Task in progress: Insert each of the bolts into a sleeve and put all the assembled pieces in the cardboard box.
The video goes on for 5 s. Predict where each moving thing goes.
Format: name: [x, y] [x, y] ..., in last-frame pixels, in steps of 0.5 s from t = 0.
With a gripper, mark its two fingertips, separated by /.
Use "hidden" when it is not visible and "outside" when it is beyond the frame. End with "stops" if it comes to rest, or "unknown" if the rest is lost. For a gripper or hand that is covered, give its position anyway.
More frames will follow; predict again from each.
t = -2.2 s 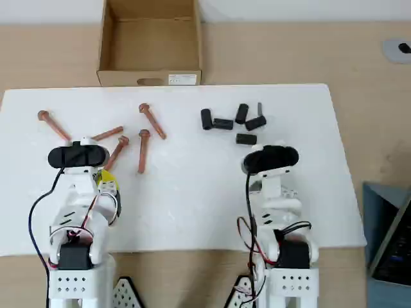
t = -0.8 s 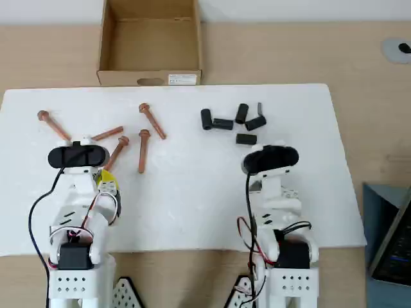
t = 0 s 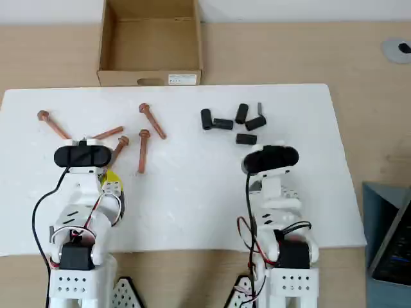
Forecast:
left gripper: [107, 169]/[110, 169] [107, 169]/[110, 169] [107, 169]/[110, 169] [107, 167]/[111, 167] [105, 169]/[132, 166] [89, 124]/[122, 121] [74, 137]/[109, 141] [66, 150]/[98, 149] stops
right gripper: [261, 163]/[265, 162] [260, 163]/[264, 162] [260, 162]/[264, 161] [260, 161]/[265, 160] [262, 162]/[285, 157] [278, 119]/[307, 116] [274, 125]/[303, 124] [267, 140]/[292, 130] [250, 141]/[267, 124] [247, 143]/[262, 126] [245, 144]/[258, 129]

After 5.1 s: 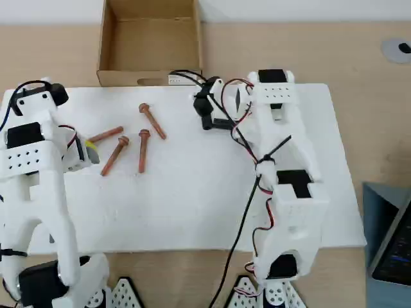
copper-colored bolt: hidden hidden hidden hidden hidden [55, 126] [55, 126] [55, 127] [55, 125] [56, 114] [85, 125]
left gripper: [64, 150]/[96, 148] [64, 150]/[96, 148] [65, 157]/[97, 154] [60, 156]/[90, 151] [49, 138]/[73, 135] [45, 127]/[60, 125] [45, 123]/[55, 121] [47, 123]/[55, 120] [49, 120]/[55, 117] [49, 107]/[56, 104] [79, 116]/[88, 114]
right gripper: [244, 144]/[257, 129] [244, 145]/[251, 133] [245, 141]/[251, 130] [254, 135]/[261, 124] [267, 137]/[276, 128] [275, 152]/[284, 142] [276, 157]/[286, 148] [273, 157]/[283, 148] [272, 157]/[282, 148] [277, 160]/[287, 153] [281, 168]/[293, 164]

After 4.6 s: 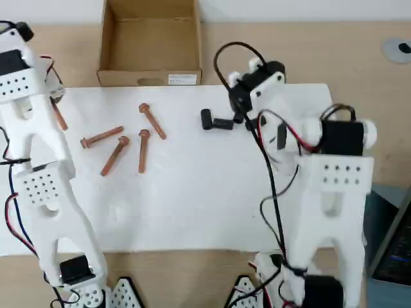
copper-colored bolt: [56, 112] [92, 128] [126, 150] [136, 146] [156, 153] [158, 153] [164, 155] [167, 156] [171, 161] [178, 169] [183, 182]
black sleeve: hidden hidden [279, 159] [258, 162] [211, 164] [192, 178] [190, 180] [188, 182] [187, 183] [187, 182] [185, 185]
left gripper: [49, 105]/[57, 101] [87, 119]/[96, 117] [125, 131]/[137, 127] [125, 132]/[136, 130] [143, 142]/[158, 137] [143, 142]/[158, 137] [150, 144]/[164, 138] [154, 146]/[167, 139] [157, 150]/[171, 145] [163, 158]/[179, 155] [167, 169]/[184, 168]
right gripper: [277, 160]/[288, 153] [282, 169]/[294, 166] [272, 162]/[285, 159] [250, 163]/[264, 159] [204, 169]/[217, 161] [185, 182]/[198, 174] [183, 184]/[197, 176] [181, 186]/[194, 178] [180, 187]/[193, 178] stops

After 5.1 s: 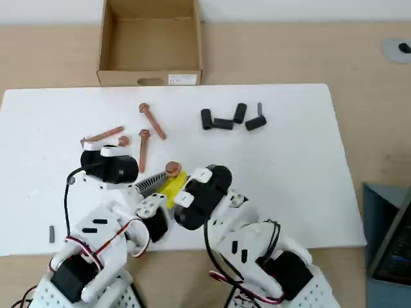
copper-colored bolt: [184, 185] [191, 192] [210, 180] [229, 167] [240, 160] hidden hidden hidden hidden hidden [173, 69]
black sleeve: [184, 186] [189, 186] [207, 174] [225, 162] [236, 155] hidden hidden hidden hidden hidden [175, 71]
left gripper: [168, 172]/[184, 171] [173, 169]/[195, 175] [145, 168]/[160, 171] [116, 166]/[125, 168] [100, 167]/[104, 167] [101, 170]/[105, 170] [101, 171]/[105, 171] [101, 171]/[105, 171] [99, 170]/[103, 170] stops
right gripper: [178, 189]/[191, 181] [181, 189]/[195, 180] [199, 177]/[212, 169] [216, 165]/[230, 157] [219, 137]/[233, 130] [201, 87]/[214, 81] [183, 56]/[196, 51] [174, 58]/[185, 52] [171, 59]/[186, 53] [172, 58]/[193, 50] [181, 65]/[203, 57]

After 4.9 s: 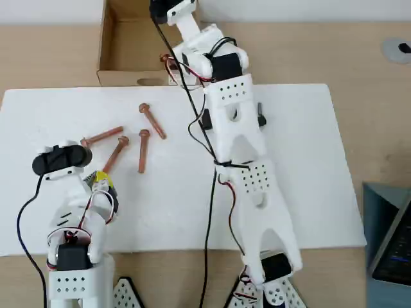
black sleeve: [206, 119] [206, 119] [206, 119] [206, 119] [206, 119] [207, 120] [205, 109] hidden hidden [288, 105] [288, 139]
right gripper: [179, 60]/[201, 53] [189, 82]/[213, 76] [195, 98]/[218, 93] [198, 112]/[221, 107] [198, 120]/[219, 115] [200, 122]/[214, 118] [199, 111]/[212, 107] [199, 96]/[212, 93] [222, 75]/[235, 72] [271, 99]/[285, 98] [282, 141]/[296, 141]

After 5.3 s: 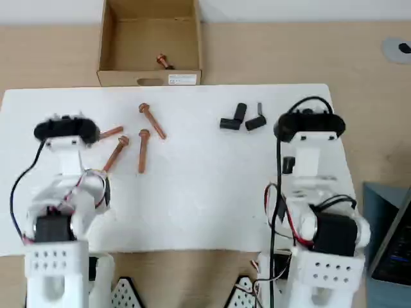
copper-colored bolt: [115, 155] [115, 155] [115, 155] [115, 155] [114, 155] [114, 156] [111, 154] [116, 135] [118, 144] [122, 151] [125, 155]
black sleeve: [289, 166] [293, 168] [295, 170] [295, 170] [294, 170] [294, 170] [294, 170] [294, 170] [288, 162] [267, 155] [222, 149]
left gripper: [94, 173]/[99, 173] [91, 156]/[104, 158] [97, 151]/[115, 150] [104, 147]/[123, 146] [108, 143]/[128, 143] [111, 147]/[128, 150] [110, 144]/[120, 148] [114, 124]/[123, 127] [116, 133]/[129, 134] [116, 142]/[130, 140] [112, 149]/[126, 142]
right gripper: [283, 167]/[296, 167] [286, 170]/[300, 172] [288, 172]/[301, 174] [287, 172]/[301, 174] [287, 171]/[301, 173] [287, 171]/[301, 173] [287, 171]/[301, 173] [287, 171]/[301, 173] [281, 165]/[295, 166] [260, 158]/[274, 157] [215, 152]/[229, 146]

